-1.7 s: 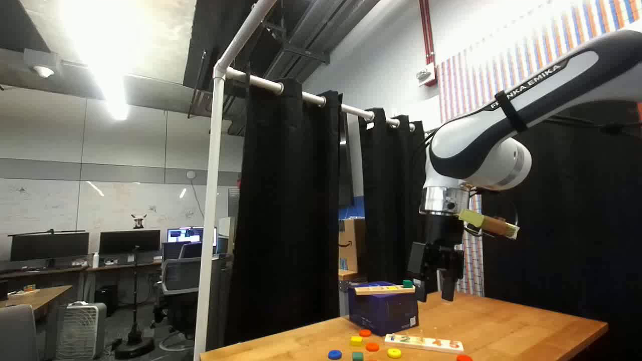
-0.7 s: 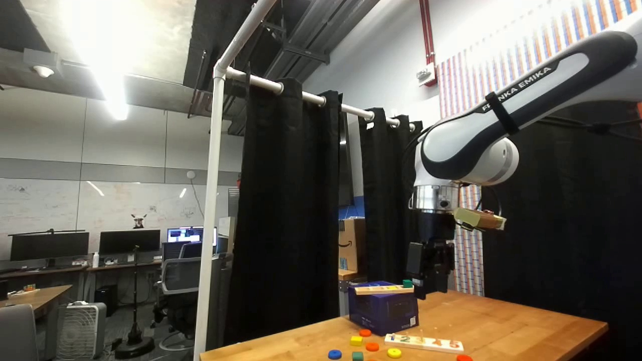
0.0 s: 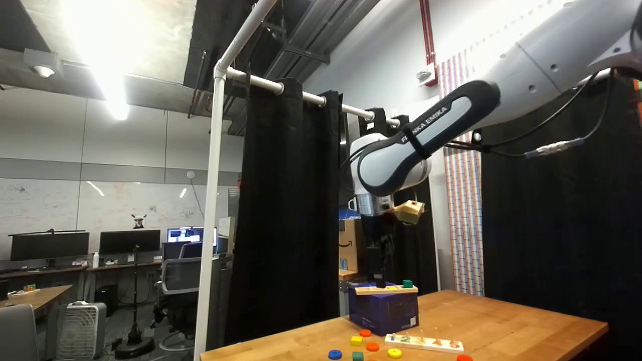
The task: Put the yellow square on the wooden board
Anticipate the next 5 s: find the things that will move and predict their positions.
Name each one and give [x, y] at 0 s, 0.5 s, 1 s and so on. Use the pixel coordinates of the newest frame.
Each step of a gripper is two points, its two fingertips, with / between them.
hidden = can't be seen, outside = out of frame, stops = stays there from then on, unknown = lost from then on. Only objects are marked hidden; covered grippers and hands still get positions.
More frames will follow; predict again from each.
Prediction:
yellow square block: [356, 341] [356, 341] [356, 341] [356, 341] [356, 341] [356, 341] [356, 341] [356, 341] [353, 330] [347, 294] [358, 276]
gripper: [390, 270]/[383, 285] [373, 281]/[371, 297] [365, 293]/[363, 309] [363, 306]/[359, 322] [358, 320]/[353, 335] [359, 330]/[354, 346] [361, 334]/[357, 348] [357, 337]/[355, 342] [354, 329]/[352, 334] [347, 292]/[344, 296] [358, 273]/[353, 275]

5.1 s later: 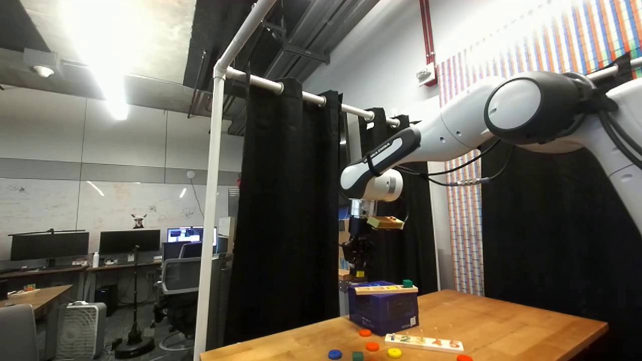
yellow square block: [360, 274] [361, 279] [365, 279] [371, 282] [374, 285] stops
gripper: [360, 274]/[354, 275] [365, 280]/[357, 281] [369, 279]/[360, 278] [376, 282]/[368, 281] [379, 285]/[370, 285] [380, 287]/[372, 286] [381, 287]/[372, 286] [382, 287]/[373, 286] [390, 285]/[369, 284] [391, 278]/[367, 277] [392, 244]/[367, 244]

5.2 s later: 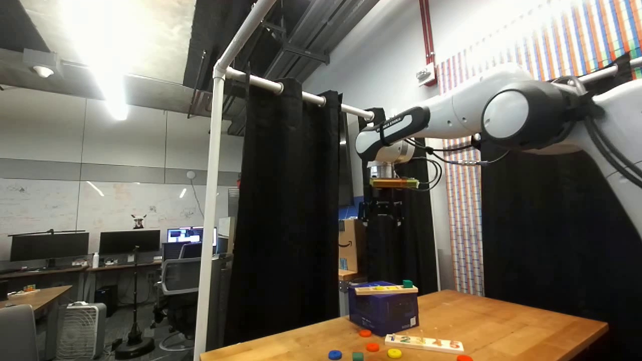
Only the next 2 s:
gripper: [396, 233]/[371, 233] [418, 224]/[391, 225] [446, 254]/[417, 256] [470, 269]/[446, 274] [491, 270]/[469, 275]

